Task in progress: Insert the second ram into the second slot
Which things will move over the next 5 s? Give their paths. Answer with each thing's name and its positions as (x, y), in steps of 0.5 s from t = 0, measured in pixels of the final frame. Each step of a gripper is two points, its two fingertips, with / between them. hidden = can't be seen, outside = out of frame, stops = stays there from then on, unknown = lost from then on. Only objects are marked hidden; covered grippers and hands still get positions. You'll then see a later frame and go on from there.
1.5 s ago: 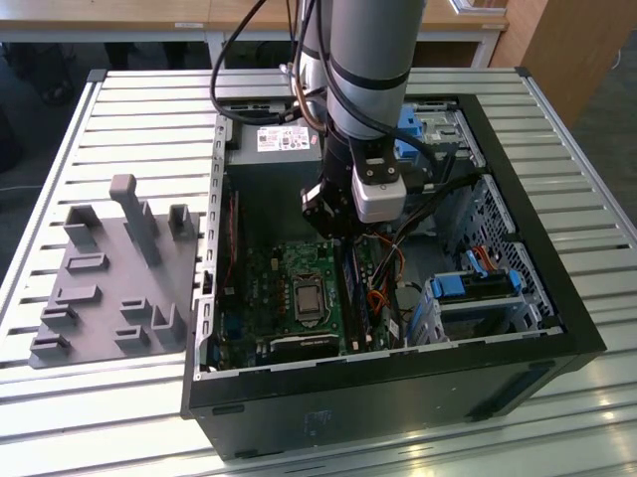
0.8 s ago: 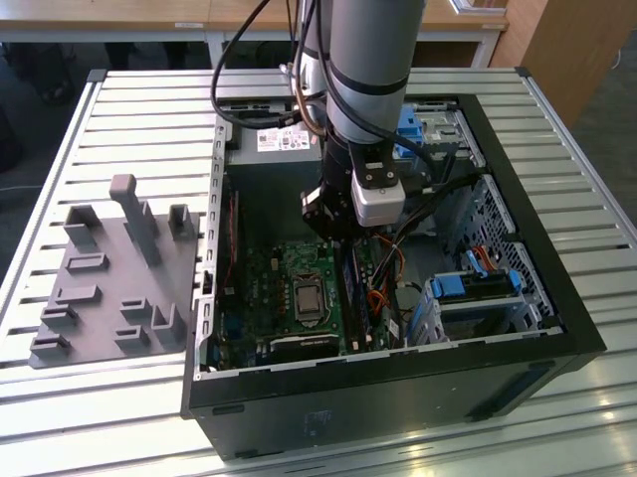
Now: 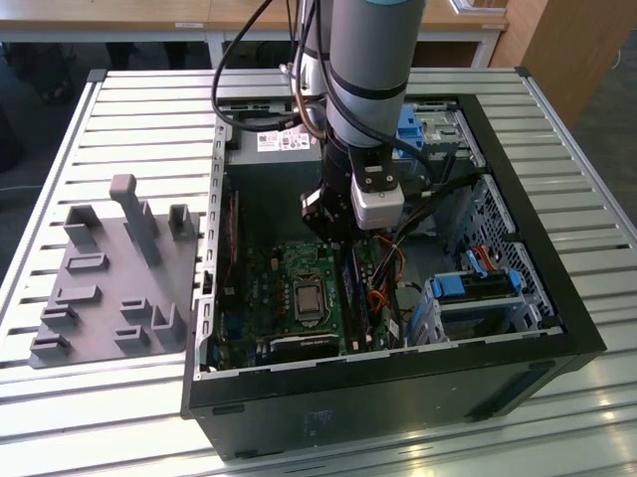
black robot gripper: (348, 268)/(357, 267) (348, 269)/(357, 268) (347, 270)/(356, 269) (347, 271)/(356, 270) (347, 272)/(356, 271) (346, 273)/(355, 272) (346, 274)/(355, 273) (347, 277)/(356, 276) (347, 279)/(356, 278) stops

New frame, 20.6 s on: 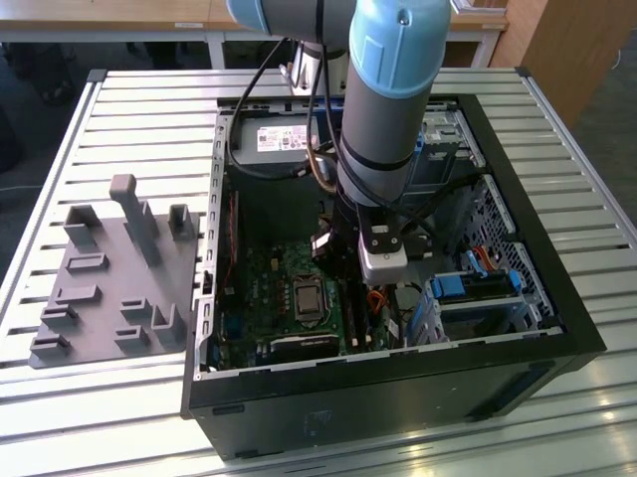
black robot gripper: (352, 295)/(358, 294) (353, 292)/(359, 291) (353, 289)/(359, 288) (352, 284)/(358, 283) (351, 278)/(357, 277) (350, 276)/(356, 275) (349, 275)/(355, 274) (349, 275)/(355, 274) (349, 274)/(355, 273) (350, 270)/(356, 269) (350, 267)/(356, 266)

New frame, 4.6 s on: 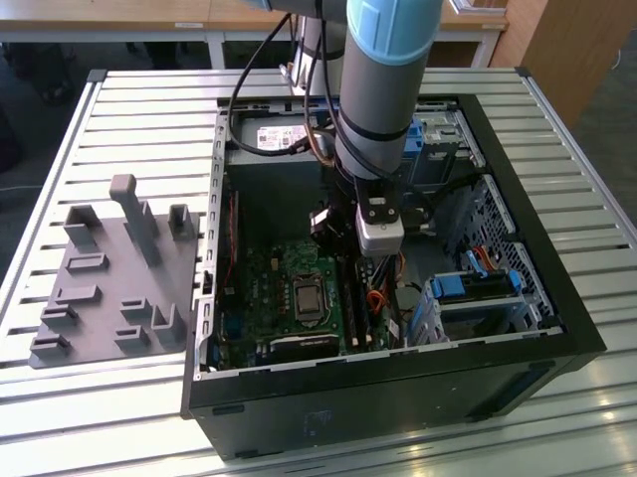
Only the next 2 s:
black robot gripper: (350, 269)/(356, 268) (350, 267)/(356, 266) (351, 264)/(357, 263) (352, 260)/(358, 259) (352, 256)/(358, 255)

